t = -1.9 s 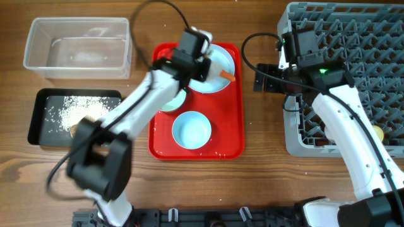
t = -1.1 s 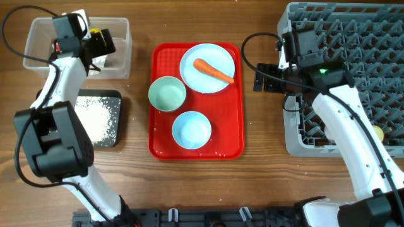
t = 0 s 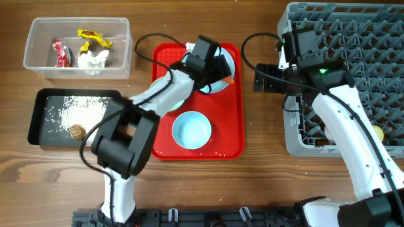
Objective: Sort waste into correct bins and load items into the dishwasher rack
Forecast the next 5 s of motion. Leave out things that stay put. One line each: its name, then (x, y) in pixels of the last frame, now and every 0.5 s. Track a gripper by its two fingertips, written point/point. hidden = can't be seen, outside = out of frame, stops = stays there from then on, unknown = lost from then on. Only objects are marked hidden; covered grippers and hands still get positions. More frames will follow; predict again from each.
orange carrot: (212, 71) (165, 85) (118, 99) (71, 113) (73, 116) stops
pale green bowl: (167, 94) (167, 94) (167, 94) (167, 94) (167, 94) (167, 94) (167, 94) (140, 93) (141, 93) (142, 93) (156, 87)
robot's left gripper: (210, 76)/(229, 67) (217, 72)/(220, 71) (205, 62)/(207, 61) (78, 112)/(81, 109) (70, 125)/(78, 112) (156, 74)/(175, 72) (112, 97)/(138, 80) (108, 100)/(133, 83) (108, 98)/(130, 83) (73, 106)/(98, 83) (73, 106)/(98, 84)
robot's right gripper: (257, 79)/(290, 82) (257, 80)/(290, 83) (257, 81)/(290, 83) (257, 81)/(290, 83) (257, 82)/(290, 84) (253, 77)/(285, 79) (173, 92)/(192, 93) (183, 91)/(183, 91) (163, 77)/(179, 76) (152, 89)/(165, 86) (162, 94)/(164, 94)

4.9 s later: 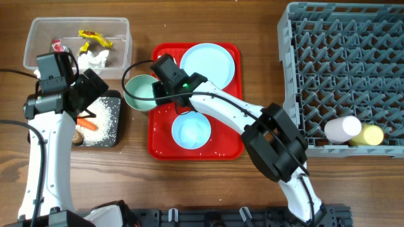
pale green bowl: (143, 93) (211, 65) (278, 37) (330, 17) (318, 26) (306, 35) (304, 37) (304, 37) hidden hidden hidden
light blue bowl: (191, 130) (191, 130) (191, 130) (191, 130) (191, 130) (191, 130) (191, 130) (187, 123) (222, 102) (285, 77) (348, 51)
robot's right gripper: (160, 92)/(164, 91) (172, 81)/(173, 81) outside (341, 6)/(341, 6) (304, 35)/(325, 14) (284, 26)/(311, 9) (200, 109)/(222, 109) (205, 118)/(205, 118) (201, 118)/(203, 118) (282, 62)/(282, 62) (357, 53)/(357, 53)

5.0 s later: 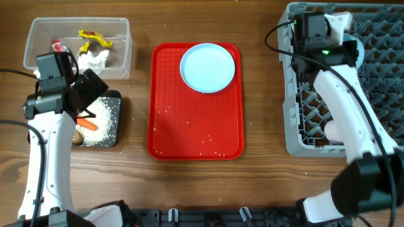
light blue bowl: (348, 51) (342, 56) (336, 60) (333, 64) (320, 77) (308, 89) stops
light blue plate: (207, 68) (207, 68) (207, 68) (207, 68) (207, 68) (207, 68) (207, 68) (206, 67) (199, 69) (203, 64) (274, 33)
robot's right gripper: (357, 53)/(357, 53) (341, 56)/(341, 56) (329, 55)/(329, 55) (345, 64)/(345, 64) (322, 75)/(340, 61) (296, 63)/(321, 45) (198, 72)/(224, 75) (217, 75)/(231, 82) (217, 80)/(222, 83) (217, 81)/(217, 81) (307, 28)/(307, 28)

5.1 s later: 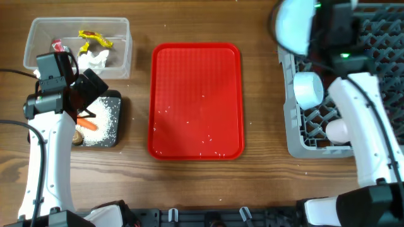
light blue plate: (295, 24) (353, 35) (347, 39) (342, 43) stops
robot's left gripper: (72, 106)/(98, 84) (72, 106)/(98, 84) (72, 106)/(98, 84) (72, 106)/(98, 84) (72, 106)/(98, 84) (72, 106)/(98, 84) (72, 106)/(98, 84) (72, 106)/(98, 84) (72, 106)/(98, 84) (86, 93)/(117, 82) (101, 118)/(134, 117)
robot's right gripper: (344, 18)/(344, 18) (393, 12)/(393, 12) (377, 17)/(377, 17) (356, 25)/(395, 8) (317, 47)/(365, 44) (279, 58)/(314, 60) (284, 81)/(322, 73) (276, 120)/(310, 113) stops

